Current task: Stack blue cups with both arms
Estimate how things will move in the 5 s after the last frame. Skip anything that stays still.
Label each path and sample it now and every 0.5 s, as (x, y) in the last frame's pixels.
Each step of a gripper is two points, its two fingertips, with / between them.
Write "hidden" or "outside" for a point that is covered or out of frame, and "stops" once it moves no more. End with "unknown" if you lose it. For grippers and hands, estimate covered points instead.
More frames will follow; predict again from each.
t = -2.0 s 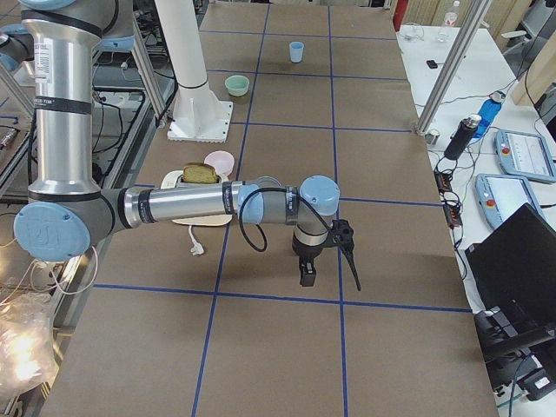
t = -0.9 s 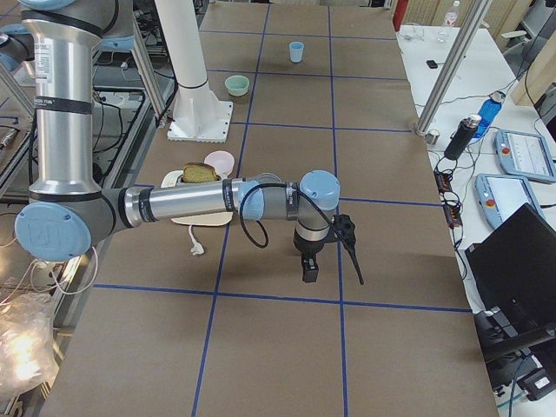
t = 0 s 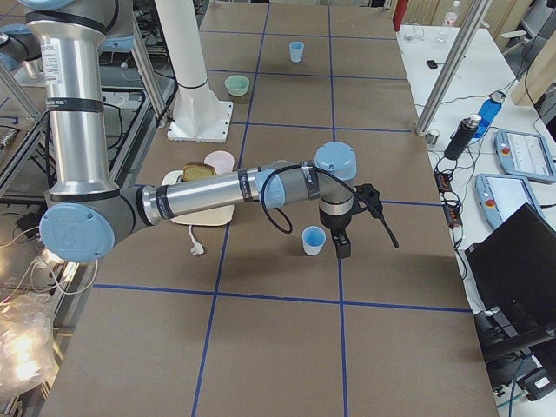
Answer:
light blue cup: (296, 51) (296, 51) (296, 51) (296, 51) (296, 51) (296, 51) (297, 52) (305, 81) (312, 106) (308, 113) (305, 118)
robot's left gripper: outside (326, 7)/(322, 14) (308, 28)/(304, 35) (300, 37)/(295, 44) (297, 44)/(294, 47) (296, 45)/(295, 45) (303, 48)/(303, 48) (316, 68)/(316, 68) (312, 100)/(312, 100) (306, 110)/(306, 110) (305, 111)/(305, 111)
robot's right gripper: (330, 230)/(340, 256) (337, 218)/(346, 244) (336, 218)/(345, 244) (336, 219)/(345, 245) (336, 219)/(345, 245) (335, 220)/(344, 246) stops

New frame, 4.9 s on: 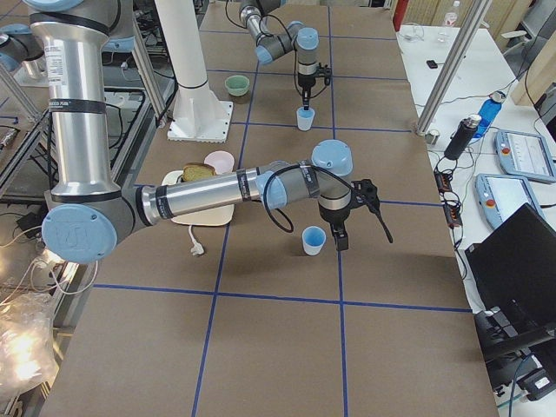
light blue cup: (314, 240) (314, 240) (314, 240) (314, 240) (314, 240) (314, 240) (314, 240) (314, 240) (314, 241) (321, 223) (326, 191)
robot's left gripper: (305, 110)/(305, 111) (306, 111)/(305, 111) (317, 86)/(316, 95) (337, 41)/(333, 50) outside/(337, 3) outside outside outside outside outside outside
robot's right gripper: (332, 222)/(340, 248) (332, 221)/(340, 248) (333, 218)/(342, 245) (338, 204)/(350, 228) (330, 209)/(343, 233) (319, 220)/(331, 244) (321, 229)/(332, 251) (319, 235)/(330, 254) (319, 246)/(322, 250) (322, 238)/(322, 239) (337, 191)/(337, 191)

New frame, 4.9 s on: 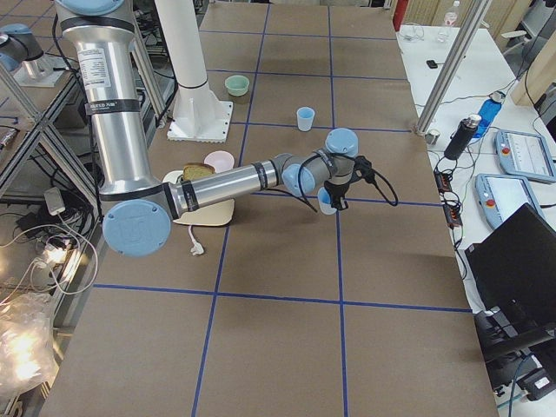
light blue cup: (328, 201) (321, 161) (314, 122) (308, 96) (305, 104) (304, 110) (304, 112) stops
robot's left gripper: outside outside outside outside outside outside outside outside outside/(307, 0) outside/(302, 1) outside/(298, 0)
robot's right gripper: (332, 208)/(333, 209) (334, 135)/(334, 135) (315, 99)/(315, 100) (306, 101)/(306, 101) (304, 107)/(304, 108) (303, 111)/(303, 113) (310, 104)/(310, 116) (342, 111)/(345, 127) (373, 164)/(384, 183) (353, 241)/(365, 267) (326, 280)/(330, 312)

